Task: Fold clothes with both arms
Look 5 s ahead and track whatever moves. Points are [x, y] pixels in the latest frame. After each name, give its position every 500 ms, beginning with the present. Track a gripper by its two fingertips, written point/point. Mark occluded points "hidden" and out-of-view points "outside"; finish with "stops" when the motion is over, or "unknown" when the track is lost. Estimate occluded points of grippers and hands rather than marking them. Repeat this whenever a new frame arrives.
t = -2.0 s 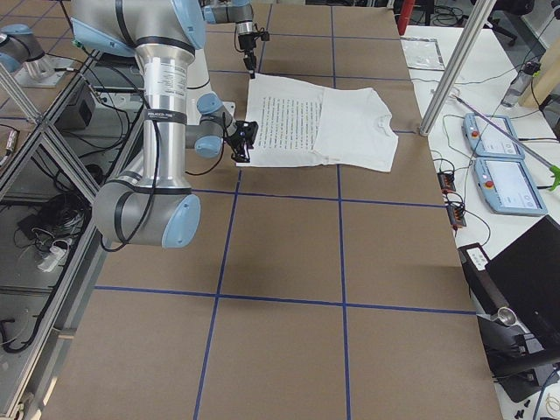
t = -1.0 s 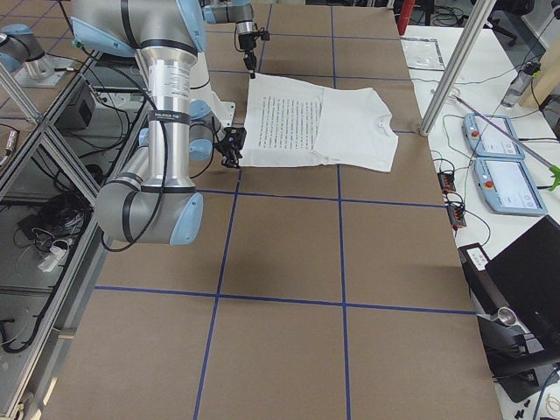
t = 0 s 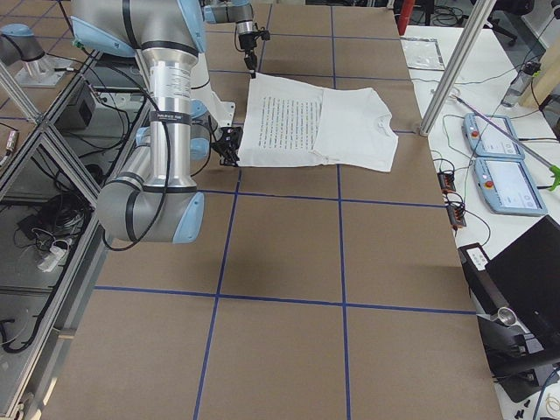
white printed T-shirt: [315, 125] [316, 124] [317, 124] [320, 125] [324, 126] [327, 127] [331, 128] [334, 129] stops
robot's left gripper: [254, 80]/[254, 80] [255, 80]/[254, 80] [253, 73]/[252, 73] [250, 53]/[249, 53] [276, 51]/[276, 51] [313, 52]/[313, 52] [336, 60]/[336, 60] [352, 75]/[352, 76] [356, 86]/[355, 86] [352, 91]/[352, 91] [352, 89]/[351, 91]
robot's right gripper: [238, 161]/[237, 167] [238, 163]/[238, 164] [234, 144]/[234, 144] [232, 116]/[231, 116] [261, 105]/[260, 105] [305, 110]/[305, 110] [335, 122]/[335, 123] [356, 131]/[356, 132] [366, 151]/[366, 151] [361, 153]/[361, 154] [362, 149]/[361, 159]

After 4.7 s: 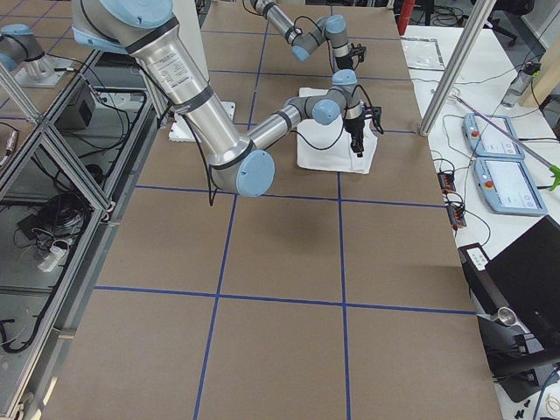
white printed T-shirt: [336, 130] [336, 130] [336, 130] [336, 130] [336, 130] [336, 126] [335, 115] [341, 107] [348, 99] stops
robot's left gripper: [352, 91]/[351, 91] [349, 82]/[346, 87] [325, 76]/[319, 83] [309, 85]/[305, 90] [304, 90]/[301, 94] [301, 93]/[300, 94] [317, 79]/[316, 79] [359, 59]/[359, 60] [380, 61]/[379, 62] [381, 51]/[376, 62] [377, 51]/[371, 62]
robot's right gripper: [361, 153]/[360, 157] [363, 145]/[361, 158] [363, 142]/[361, 157] [363, 143]/[361, 158] [363, 143]/[361, 158] [363, 143]/[361, 158] [363, 143]/[361, 158] [362, 142]/[360, 158] [360, 138]/[358, 154] [356, 123]/[353, 138] [357, 114]/[354, 127]

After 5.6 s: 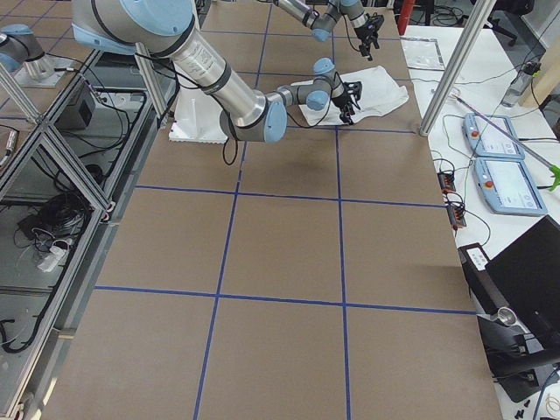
white printed T-shirt: [351, 96] [351, 96] [348, 99] [343, 105] [336, 114] [328, 124] stops
robot's right gripper: [353, 115]/[352, 125] [351, 117]/[350, 125] [350, 122]/[350, 122] [343, 118]/[343, 118] [318, 131]/[318, 132] [308, 141]/[308, 142] [312, 131]/[311, 139] [302, 119]/[300, 132] [284, 124]/[285, 135] [281, 132]/[282, 140] [278, 135]/[279, 143]

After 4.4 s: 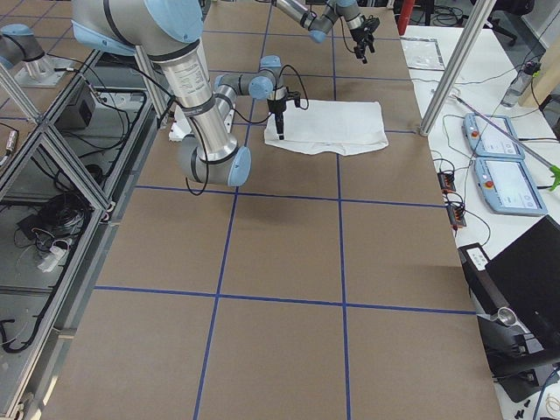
robot's left gripper: [372, 54]/[365, 65] [372, 54]/[364, 64] [372, 54]/[364, 64] [372, 55]/[364, 65] [371, 56]/[363, 65] [370, 56]/[362, 66] [370, 56]/[362, 66] [370, 56]/[362, 66] [367, 57]/[359, 65] [344, 62]/[337, 66] [303, 71]/[297, 71]
robot's right gripper: [282, 131]/[282, 140] [279, 134]/[280, 142] [274, 149]/[275, 156] [276, 148]/[278, 156] [299, 131]/[300, 140] [317, 135]/[319, 143] [318, 142]/[320, 151] [326, 161]/[329, 169] [328, 152]/[332, 165] [318, 138]/[319, 155] [291, 137]/[288, 157]

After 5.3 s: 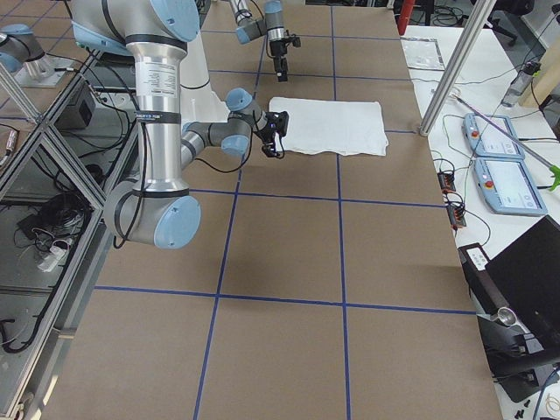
robot's left gripper: [285, 83]/[281, 83] [279, 95]/[276, 96] [279, 101]/[276, 103] stops
robot's right gripper: [282, 136]/[279, 155] [280, 135]/[277, 155] [280, 135]/[277, 155] [280, 135]/[277, 155] [280, 136]/[277, 156] [279, 134]/[273, 154] [280, 125]/[269, 141] [276, 129]/[264, 143] stops

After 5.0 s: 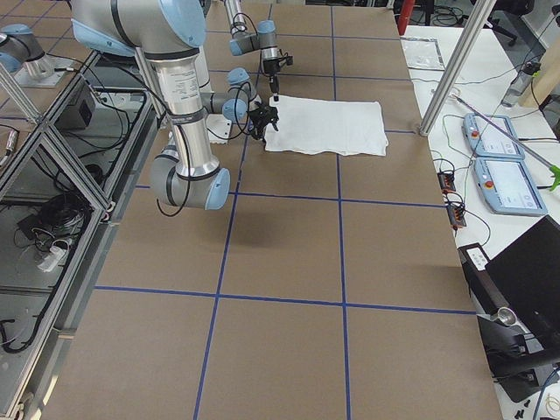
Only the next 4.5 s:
white printed T-shirt: [326, 127] [326, 127] [326, 127] [324, 126] [320, 124] [314, 123] [305, 123] [302, 124] [308, 124] [314, 125]
robot's left gripper: [277, 103]/[277, 103] [277, 102]/[277, 103] [277, 102]/[277, 102] [277, 102]/[277, 102] [274, 97]/[274, 97] [262, 77]/[262, 77] [264, 69]/[264, 69] [298, 79]/[298, 79] [327, 89]/[327, 89] [335, 98]/[335, 98]
robot's right gripper: [277, 131]/[265, 143] [277, 133]/[266, 143] [278, 131]/[267, 142] [276, 136]/[274, 138] [276, 130]/[275, 131] [257, 109]/[256, 110] [262, 109]/[260, 110] [286, 110]/[285, 111] [305, 120]/[304, 121] [322, 126]/[321, 128]

